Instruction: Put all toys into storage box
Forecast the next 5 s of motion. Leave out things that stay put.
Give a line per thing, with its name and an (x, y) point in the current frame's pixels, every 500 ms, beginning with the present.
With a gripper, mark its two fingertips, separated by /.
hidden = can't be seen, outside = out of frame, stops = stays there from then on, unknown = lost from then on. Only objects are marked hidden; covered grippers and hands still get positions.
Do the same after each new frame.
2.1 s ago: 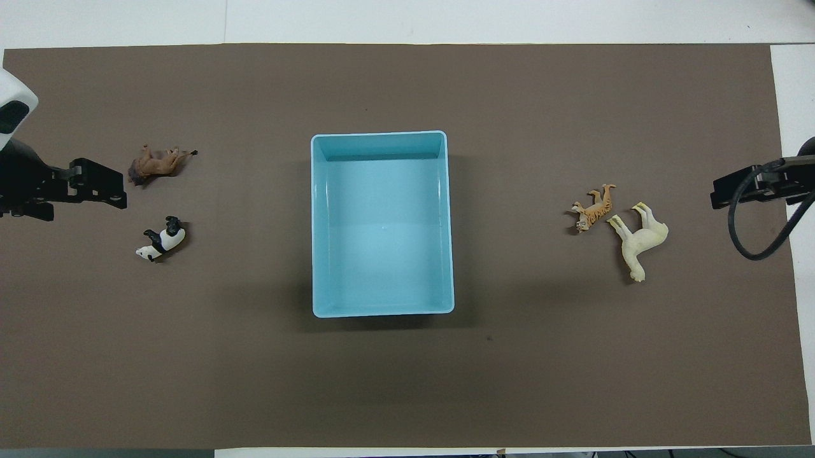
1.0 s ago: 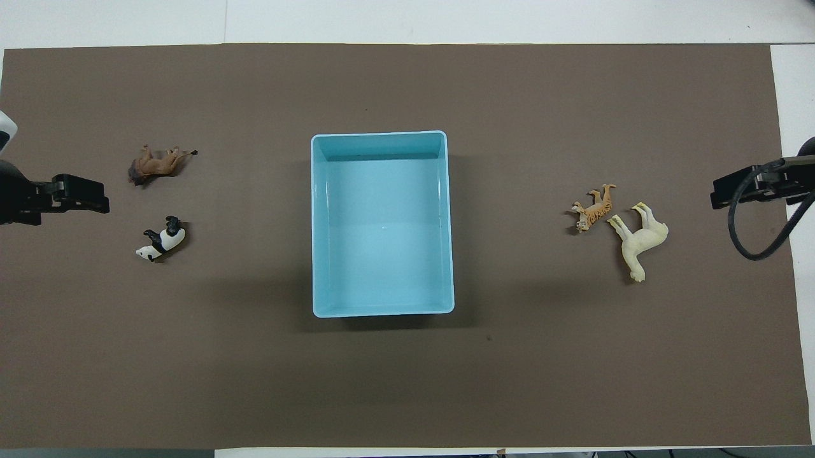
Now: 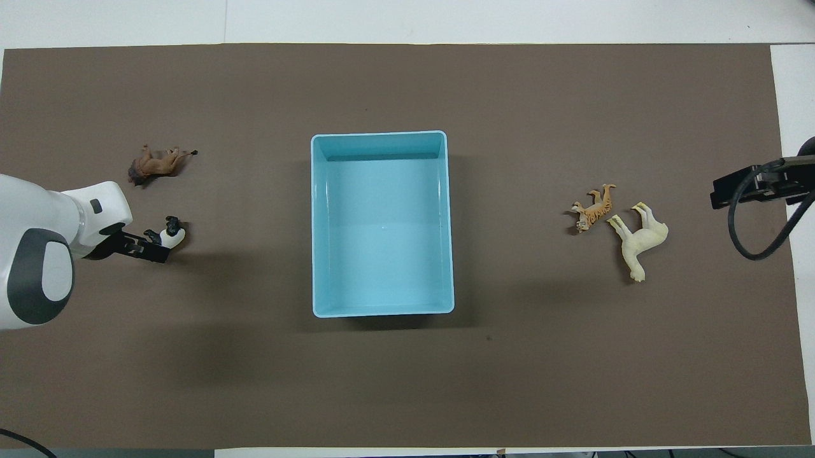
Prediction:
black and white toy panda: (162, 239) (162, 239) (160, 237) (166, 222) (189, 196) hidden hidden hidden (423, 218) stops
robot's left gripper: (162, 251)/(118, 238) (169, 256)/(126, 244) (176, 258)/(140, 249) (165, 249)/(149, 247) (236, 205)/(219, 208) (459, 203)/(443, 213) (438, 205)/(423, 216) (406, 215)/(389, 226) (393, 204)/(351, 232) (252, 153)/(216, 194) (163, 150)/(135, 197)

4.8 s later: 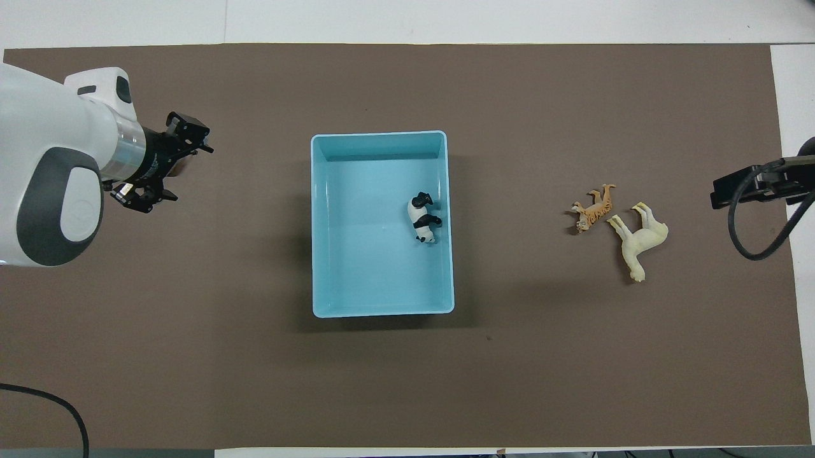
brown toy lion: hidden (157, 164) (157, 164) (157, 164) (157, 164) (157, 164) (155, 160) (161, 157) (249, 153) (375, 198) (353, 186)
robot's left gripper: (204, 148)/(172, 192) (96, 159)/(78, 210) (104, 151)/(111, 199) (115, 128)/(127, 172) (132, 135)/(144, 177) (146, 142)/(158, 183) (152, 155)/(158, 174) (162, 153)/(164, 170) (248, 143)/(248, 164) (370, 186)/(367, 207) (341, 174)/(328, 224)

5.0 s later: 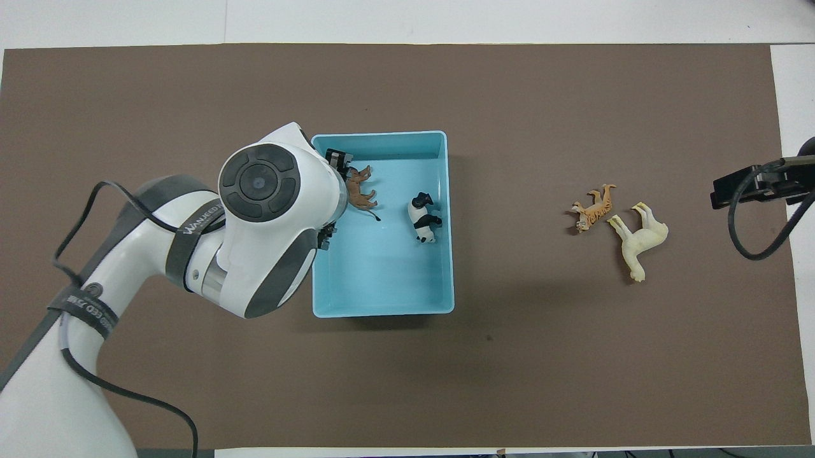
cream toy llama: (639, 239) (639, 239) (639, 239) (639, 239) (639, 239) (639, 239) (639, 239) (639, 239) (642, 238) (606, 207) (458, 211)
robot's left gripper: (342, 174)/(329, 224) (165, 168)/(124, 213) (68, 209)/outside (81, 218)/(12, 223) (88, 220)/(19, 218) stops
robot's right gripper: (788, 195)/(717, 200) (788, 195)/(717, 200) (795, 196)/(724, 199) (773, 198)/(708, 185) (720, 208)/(677, 173) (677, 224)/(647, 185) (659, 250)/(631, 213) (659, 255)/(632, 217) (649, 251)/(634, 234) (654, 200)/(635, 185) (473, 203)/(451, 193)

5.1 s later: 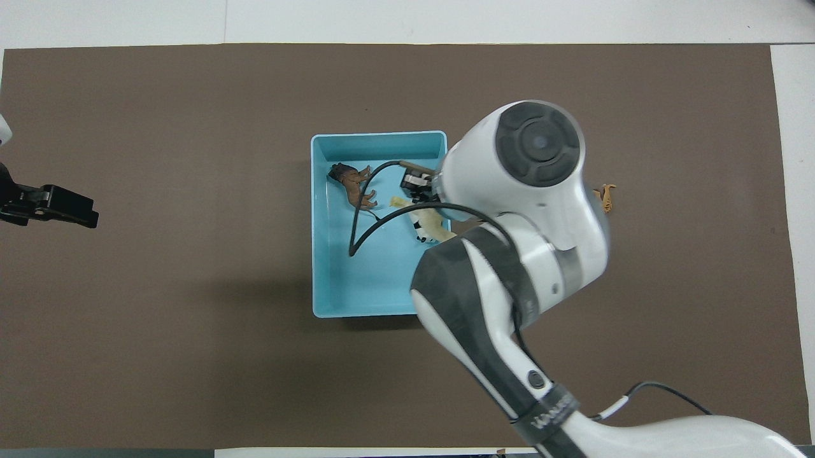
cream toy llama: (432, 216) (381, 240) (379, 240) stops
orange toy tiger: (593, 209) (593, 209) hidden (593, 209) (593, 209) (593, 209) (596, 212) (596, 208) (558, 186) (425, 201) (399, 197)
robot's right gripper: (449, 209)/(427, 201) (425, 220)/(384, 210) (559, 166)/(507, 147) (623, 206)/(587, 170) (623, 231)/(595, 192) (623, 229)/(599, 191) (614, 229)/(593, 199) (604, 223)/(593, 212) (577, 175)/(563, 163) (419, 200)/(401, 192) (433, 215)/(386, 199)

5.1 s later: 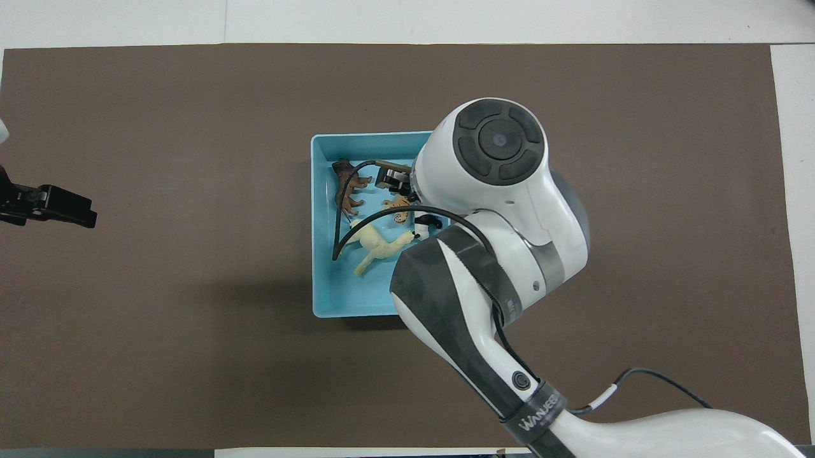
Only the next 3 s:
robot's right gripper: (454, 206)/(400, 190) (637, 145)/(574, 138) (775, 164)/(701, 159) (776, 211)/(709, 204) (781, 211)/(715, 204) (795, 210)/(726, 207) (794, 210)/(725, 207)

